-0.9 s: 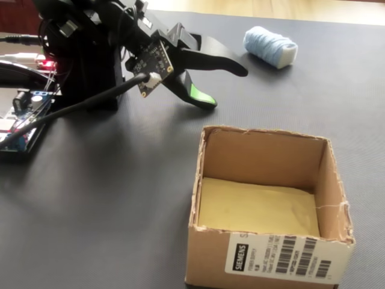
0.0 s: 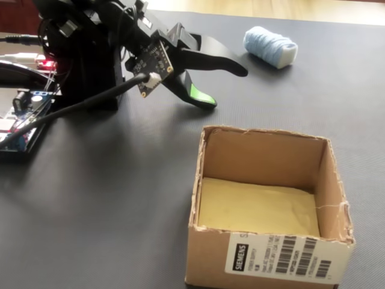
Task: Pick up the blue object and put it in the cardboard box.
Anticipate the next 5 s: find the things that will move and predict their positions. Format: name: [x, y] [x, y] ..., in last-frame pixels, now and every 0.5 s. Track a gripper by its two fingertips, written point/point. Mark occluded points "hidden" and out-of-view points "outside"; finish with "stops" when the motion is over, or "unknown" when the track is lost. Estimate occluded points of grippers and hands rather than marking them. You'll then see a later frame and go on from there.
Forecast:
light blue yarn spool: [271, 48] [271, 48] [271, 48] [271, 48] [271, 48] [272, 47] [274, 45] [281, 44] [287, 43] [290, 43] [300, 51]
black robot gripper: [215, 106]/[247, 73] [215, 106]/[247, 73] [219, 96]/[250, 61] [236, 52]/[261, 12] [246, 36]/[272, 4] [250, 41]/[279, 14] [250, 60]/[283, 35] [259, 60]/[291, 36] [268, 60]/[298, 36] [274, 59]/[300, 36] [285, 64]/[311, 41]

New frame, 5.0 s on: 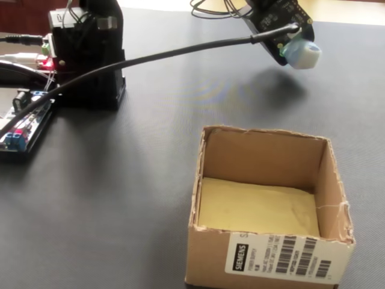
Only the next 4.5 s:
light blue yarn spool: [300, 51] [303, 57] [307, 62] [304, 91] [293, 157] [285, 210] stops
black robot gripper: [285, 64]/[311, 41] [284, 71]/[317, 50] [283, 78]/[323, 58] [278, 95]/[318, 77] [265, 127]/[295, 112] [257, 146]/[280, 131] [268, 117]/[296, 84] [260, 102]/[288, 60] [230, 109]/[257, 71] [217, 117]/[248, 85]

